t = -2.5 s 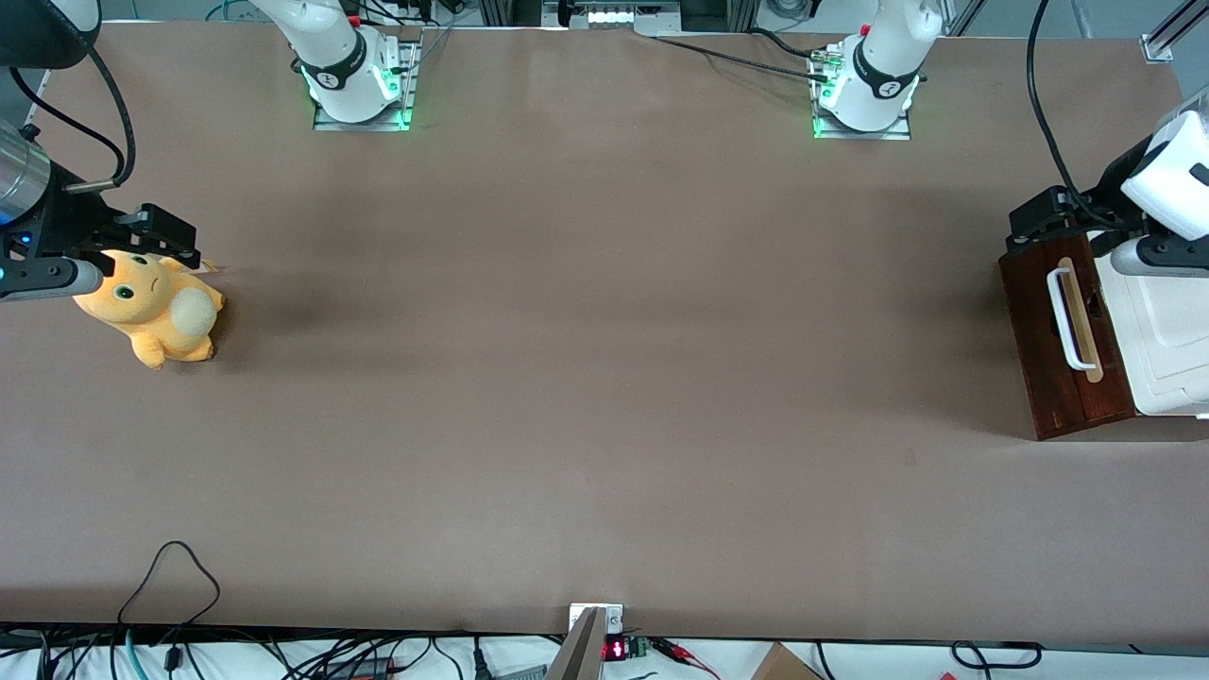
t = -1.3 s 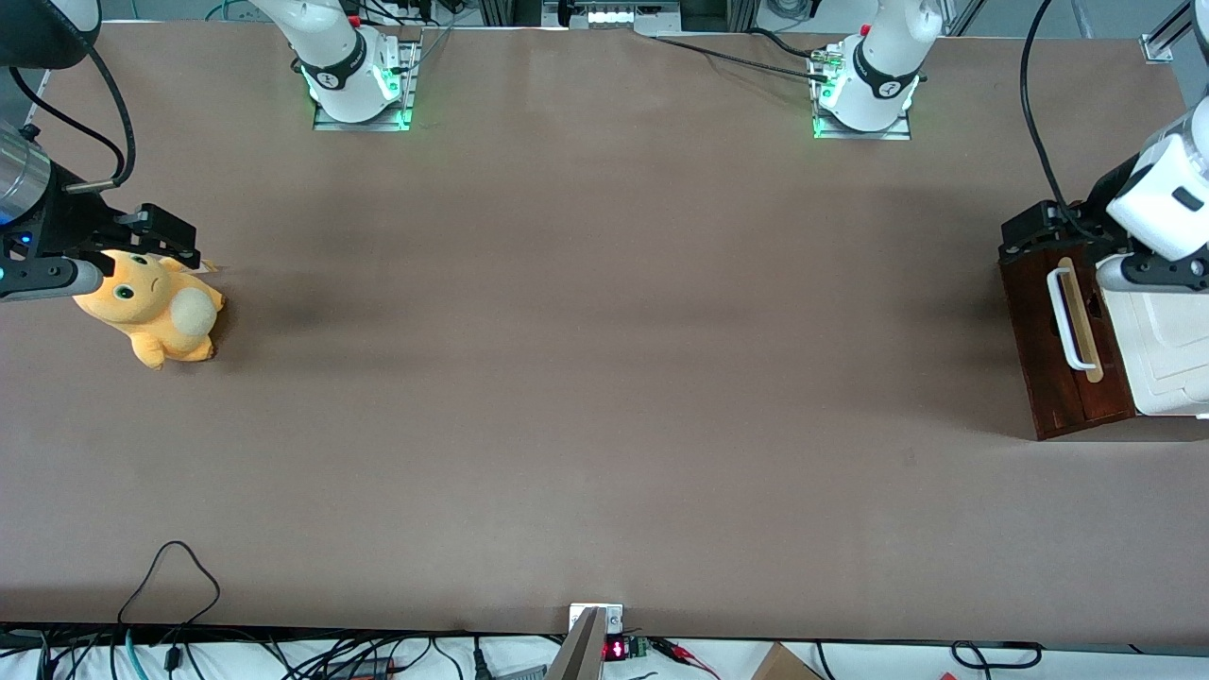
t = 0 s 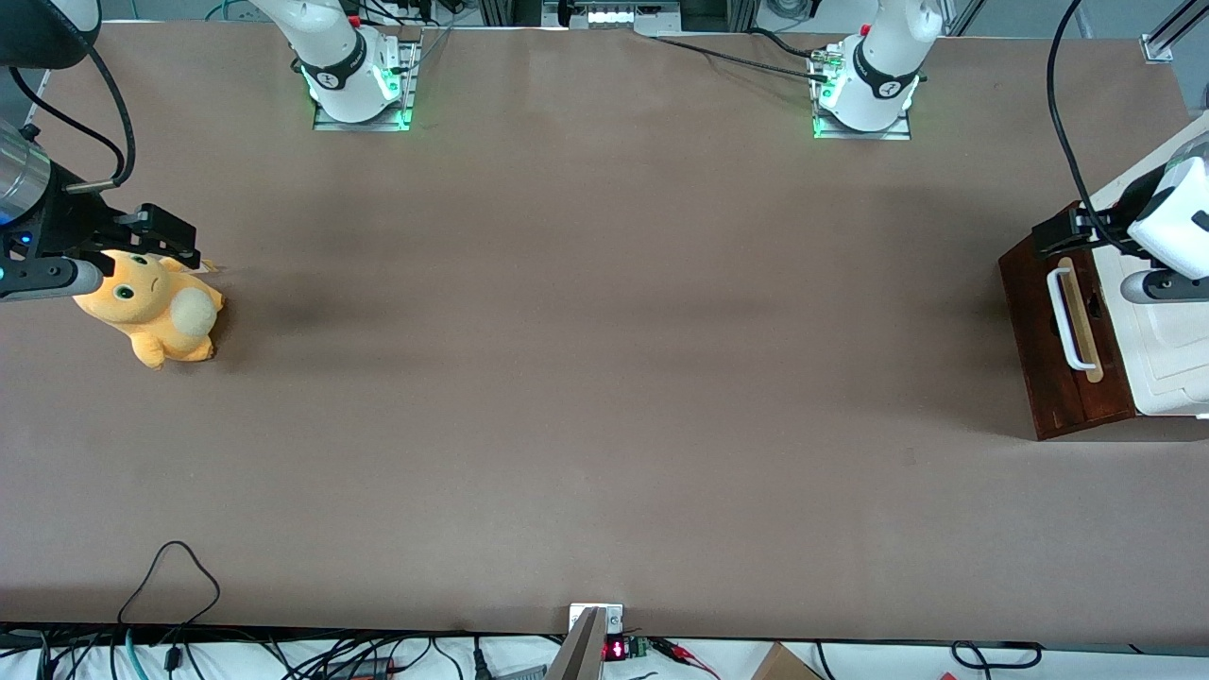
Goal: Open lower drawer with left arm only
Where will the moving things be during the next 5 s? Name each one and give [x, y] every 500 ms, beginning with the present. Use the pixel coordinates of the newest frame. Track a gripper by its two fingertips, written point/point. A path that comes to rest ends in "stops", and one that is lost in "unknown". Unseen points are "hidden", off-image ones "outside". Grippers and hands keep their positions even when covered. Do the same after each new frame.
gripper: [1038, 252]/[1118, 248] [1052, 261]/[1142, 253] [1043, 280]/[1126, 273] [1028, 307]/[1095, 301] [1001, 322]/[1055, 316] [996, 321]/[1043, 315] [994, 321]/[1038, 318] [992, 320]/[1034, 320] [998, 321]/[1038, 323] [1019, 318]/[1061, 318] [1035, 320]/[1076, 316]

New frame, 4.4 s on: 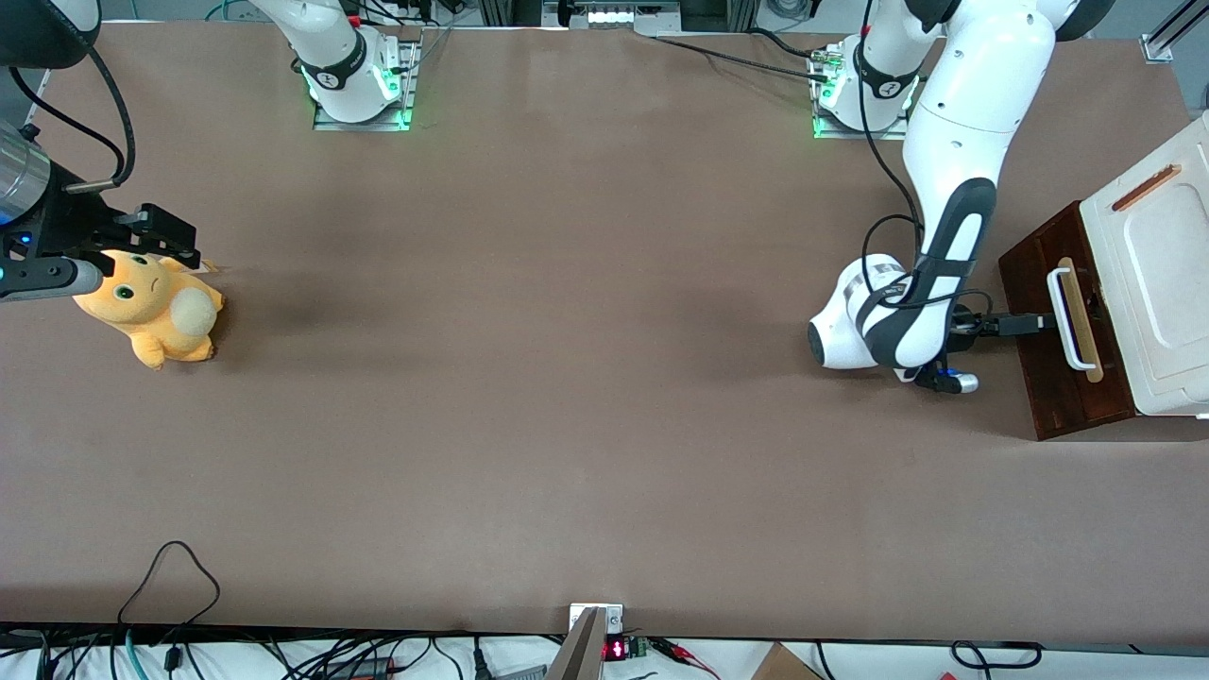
gripper: [1013, 319]/[1054, 319] [1032, 319]/[1074, 315] [1037, 323]/[1080, 318] [1041, 325]/[1085, 320] [1041, 326]/[1085, 320] [1052, 325]/[1096, 319] [1059, 325]/[1094, 319] [1066, 323]/[1092, 319] stops

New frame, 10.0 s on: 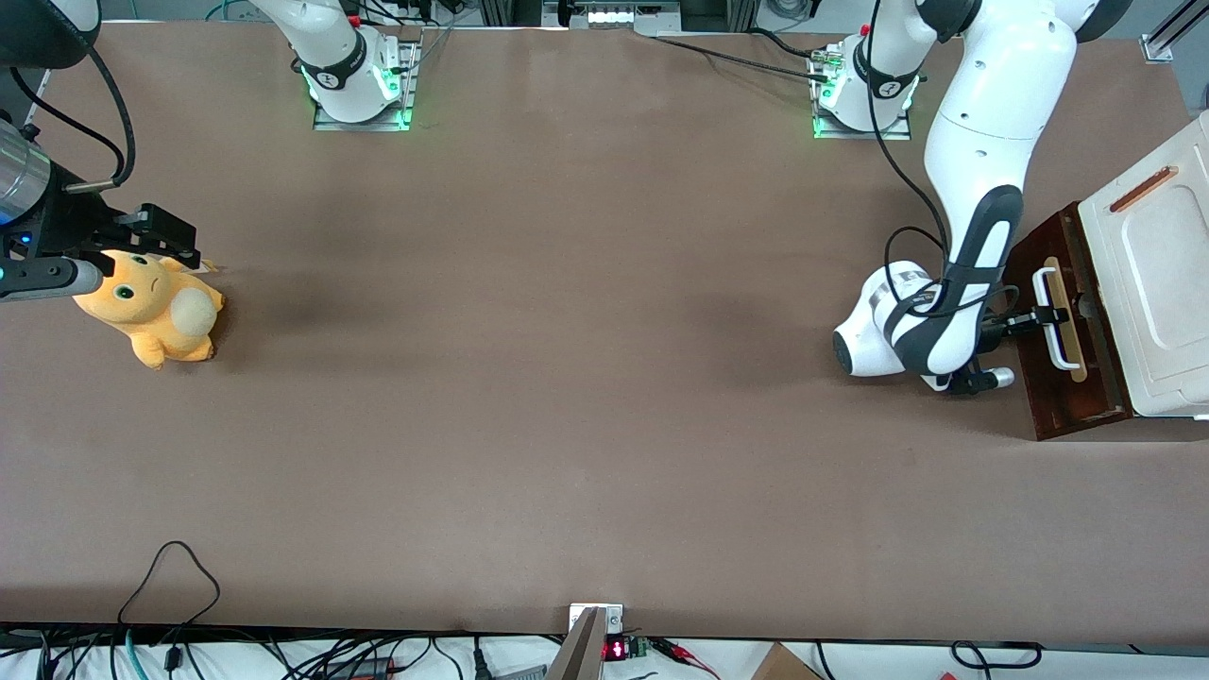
dark wooden drawer with white handle: [1109, 317] [1103, 316] [1095, 315] [1083, 315] [1072, 315] [1065, 315] [1058, 314] stops
gripper: [1058, 317]/[1067, 314] [1052, 316]/[1060, 313] [1044, 316]/[1052, 313] [1029, 316]/[1037, 313] [1020, 316]/[1028, 313] [1009, 316]/[1017, 313] [1002, 315]/[1010, 312] [999, 311]/[1006, 308] [967, 299]/[986, 291] [955, 304]/[991, 291] [966, 320]/[1018, 314]

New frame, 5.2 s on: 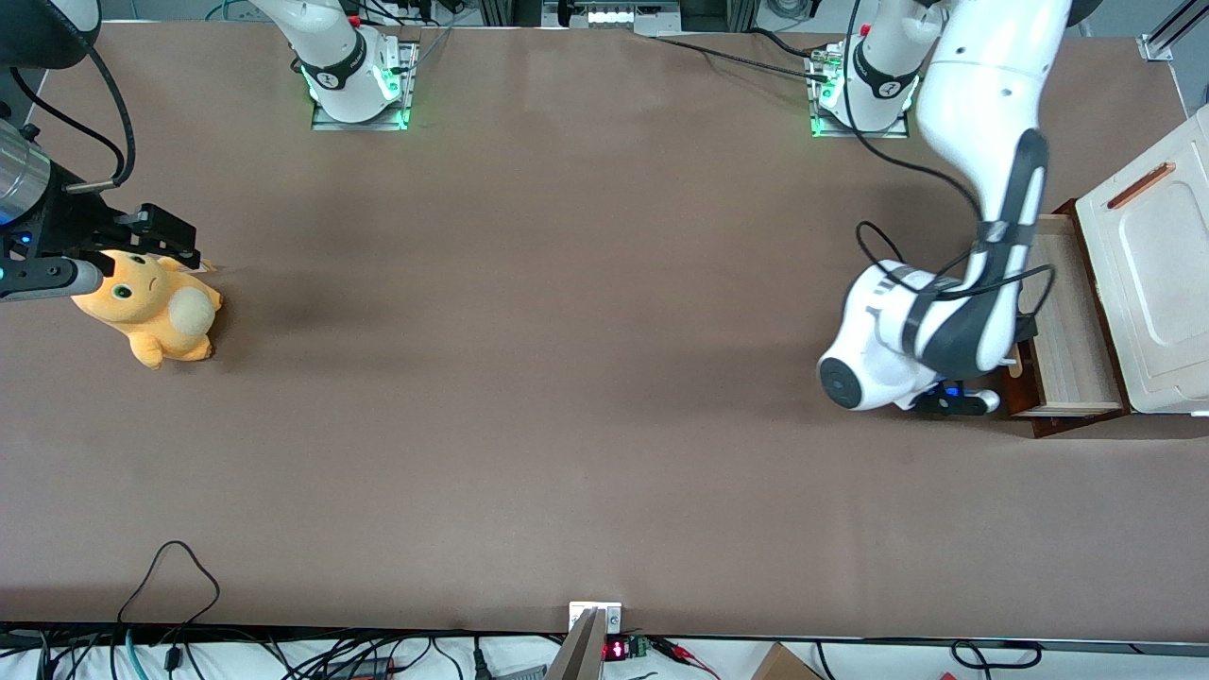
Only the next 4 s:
gripper: [972, 323]/[1030, 319] [983, 322]/[1055, 313] [997, 301]/[1077, 288] [1042, 279]/[1110, 261] [970, 268]/[1044, 268] [981, 257]/[1055, 256] [989, 237]/[1063, 242] [999, 231]/[1075, 236] unknown

